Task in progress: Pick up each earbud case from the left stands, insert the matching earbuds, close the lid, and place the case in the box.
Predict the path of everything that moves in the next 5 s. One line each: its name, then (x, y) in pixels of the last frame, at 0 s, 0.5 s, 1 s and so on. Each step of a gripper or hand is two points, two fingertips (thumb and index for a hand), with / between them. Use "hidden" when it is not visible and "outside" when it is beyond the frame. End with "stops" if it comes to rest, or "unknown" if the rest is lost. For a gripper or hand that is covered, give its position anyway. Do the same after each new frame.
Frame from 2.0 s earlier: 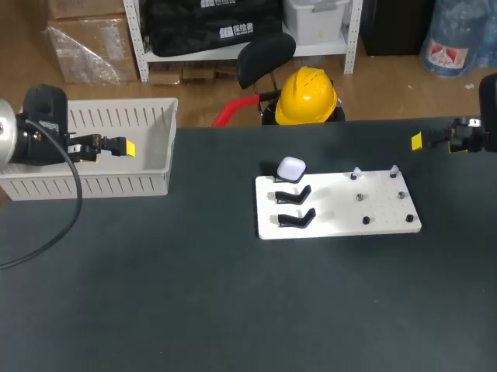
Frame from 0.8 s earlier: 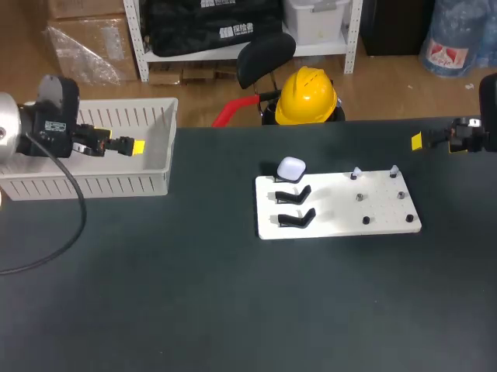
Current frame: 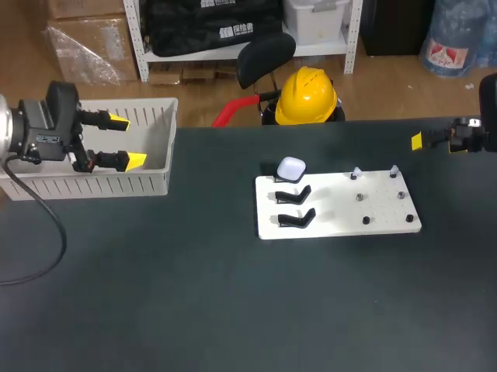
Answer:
red and black broom: (268, 99) (268, 99) (268, 99) (268, 99) (267, 98) (330, 57) (377, 26) hidden hidden hidden hidden
human hand: outside outside outside (413, 24)/(404, 30) (336, 71)/(338, 77) (361, 41)/(367, 47) (394, 11)/(401, 16) outside outside outside outside
robot's left gripper: (128, 126)/(143, 157) (145, 125)/(155, 159) (194, 129)/(201, 162) (243, 138)/(247, 170) (247, 140)/(251, 172) (263, 148)/(268, 178) (280, 153)/(284, 181) (285, 153)/(288, 180) (291, 156)/(294, 183) (293, 159)/(295, 180) (293, 163)/(296, 179)

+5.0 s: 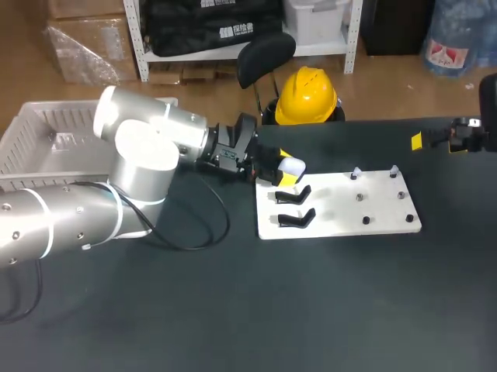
lavender earbud case: (291, 169) (290, 166) (289, 163) (293, 152) (313, 139) (329, 133) (334, 132) (330, 130) (324, 127) (318, 124) (322, 124)
red and black broom: hidden hidden hidden hidden (362, 22) (395, 56) (373, 61) hidden hidden hidden hidden
robot's left gripper: (293, 163)/(296, 179) (293, 166)/(295, 177) (293, 169)/(293, 176) (293, 155)/(294, 163) (312, 142)/(313, 150) (331, 133)/(331, 143) (341, 137)/(340, 146) (342, 137)/(341, 146) (329, 128)/(330, 136) stops
robot's right gripper: (416, 145)/(451, 148) (416, 145)/(451, 148) (416, 145)/(451, 148) (416, 145)/(451, 148) (386, 145)/(420, 145) (355, 150)/(387, 150) (346, 145)/(378, 146) (347, 138)/(377, 138) (370, 128)/(403, 125) (387, 144)/(423, 135) (392, 150)/(430, 139)

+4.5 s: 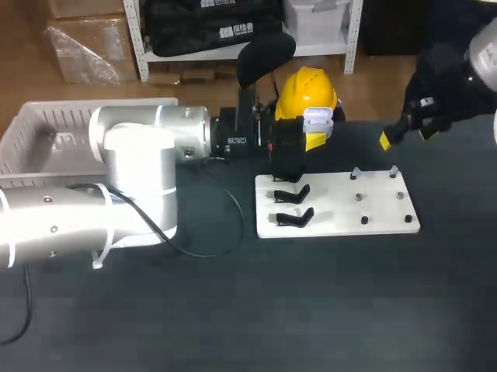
robot's right gripper: (387, 144)/(423, 135) (392, 150)/(430, 139) (396, 157)/(435, 145) (397, 174)/(435, 155) (392, 179)/(427, 159) (389, 177)/(424, 158) (389, 178)/(414, 164) (390, 176)/(407, 167) (390, 178)/(402, 171) (391, 176)/(403, 170) (394, 176)/(400, 172)

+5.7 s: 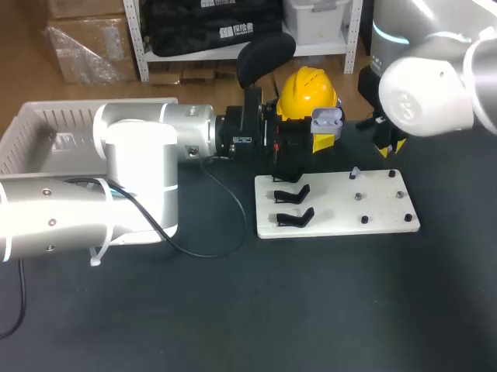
lavender earbud: (390, 150) (384, 143) (381, 137) (387, 133) (391, 130) (391, 130) (389, 118) (376, 112) (380, 116) (377, 114) (363, 114)
robot's right gripper: (388, 154)/(395, 151) (380, 146)/(388, 142) (377, 143)/(386, 139) (386, 135)/(395, 131) (388, 135)/(396, 132) (388, 135)/(396, 132) (389, 118)/(399, 117) (372, 113)/(383, 114) (376, 118)/(386, 119) (374, 115)/(385, 117) (350, 110)/(361, 111)

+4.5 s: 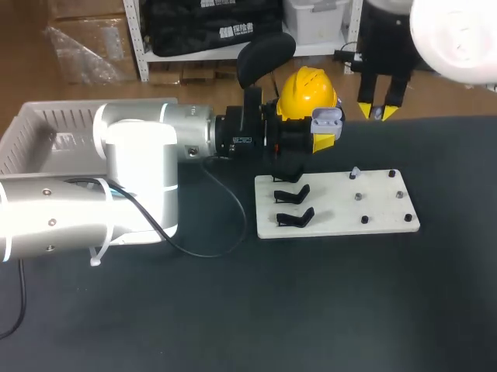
lavender earbud: (377, 114) (363, 114) (349, 115) (336, 115) (333, 114) (332, 114) (332, 115) stops
robot's right gripper: (374, 115)/(385, 117) (350, 110)/(361, 111) (335, 115)/(345, 116) (334, 118)/(344, 119) (331, 117)/(341, 118) (330, 117)/(340, 118) (330, 118)/(340, 120) (330, 120)/(340, 121) stops

